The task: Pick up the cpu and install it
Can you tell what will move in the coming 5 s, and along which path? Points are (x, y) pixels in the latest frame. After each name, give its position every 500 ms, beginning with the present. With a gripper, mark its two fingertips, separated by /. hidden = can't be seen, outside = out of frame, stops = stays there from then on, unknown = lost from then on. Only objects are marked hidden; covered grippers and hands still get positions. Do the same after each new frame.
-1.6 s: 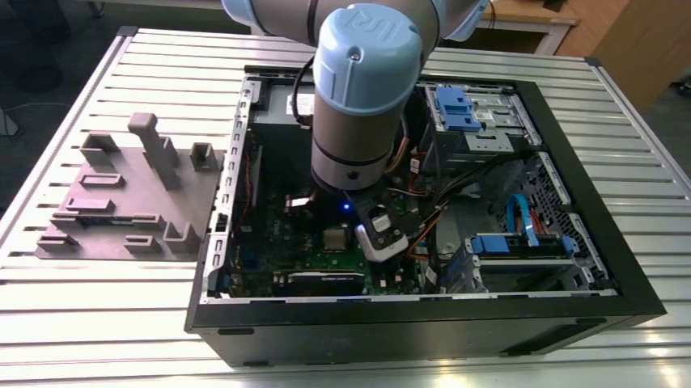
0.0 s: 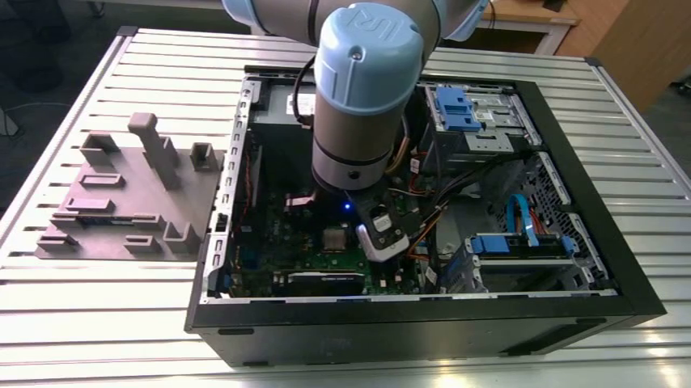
gripper: (357, 245)/(322, 245) (357, 243)/(322, 243) (354, 241)/(326, 241) (347, 239)/(333, 239) (340, 238)/(339, 238) (340, 237)/(339, 237) (340, 237)/(339, 237) (339, 237)/(339, 237) (339, 237)/(339, 237) (340, 235)/(340, 235) (341, 227)/(341, 227)

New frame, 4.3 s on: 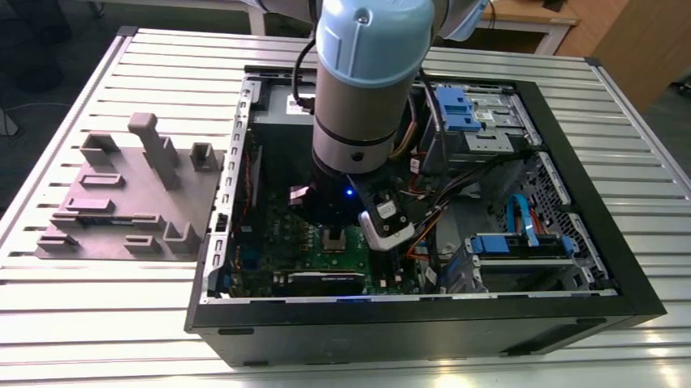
gripper: (339, 237)/(339, 237) (340, 231)/(340, 231) (341, 222)/(341, 222) (342, 212)/(342, 212) stops

